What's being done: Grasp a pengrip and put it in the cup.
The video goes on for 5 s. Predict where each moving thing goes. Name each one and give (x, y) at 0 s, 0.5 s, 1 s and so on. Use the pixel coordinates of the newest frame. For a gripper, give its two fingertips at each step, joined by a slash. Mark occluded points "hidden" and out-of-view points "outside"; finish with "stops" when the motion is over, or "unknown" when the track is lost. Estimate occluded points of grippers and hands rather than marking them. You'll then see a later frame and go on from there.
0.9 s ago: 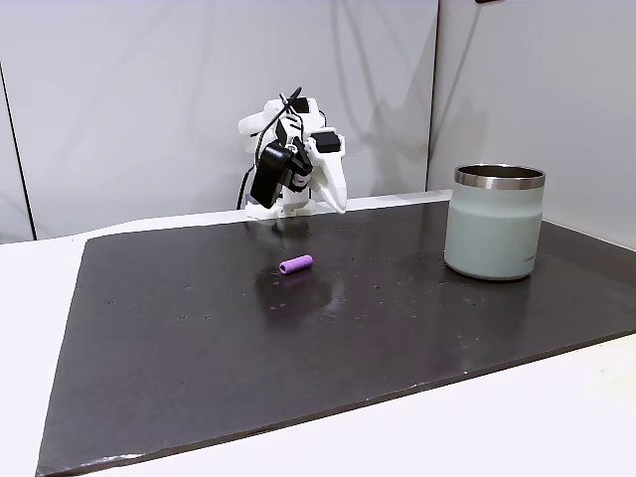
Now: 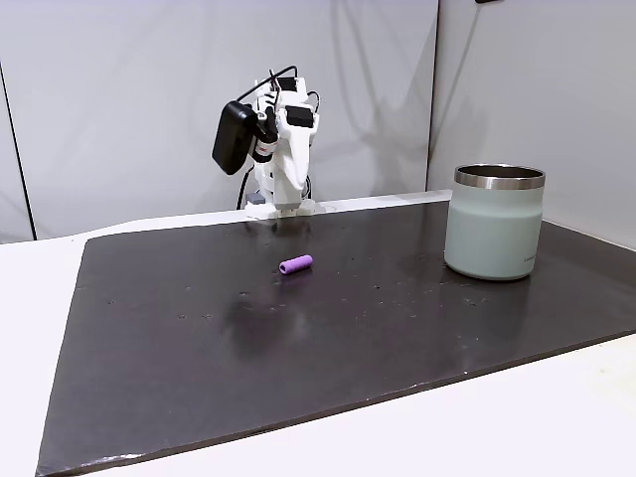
purple pen grip: (295, 264) (295, 264) (295, 264) (295, 264) (295, 264) (295, 264) (317, 244) (370, 195) (424, 145) (473, 121) (487, 138)
white robot gripper: (300, 189)/(298, 189) (265, 231)/(266, 229) (246, 255)/(247, 251) (269, 253)/(268, 249) (282, 258)/(279, 253) (290, 266)/(285, 260) (317, 250)/(309, 245) (371, 198)/(362, 197) (425, 145)/(415, 149) (476, 119)/(465, 126) (490, 137)/(480, 143)

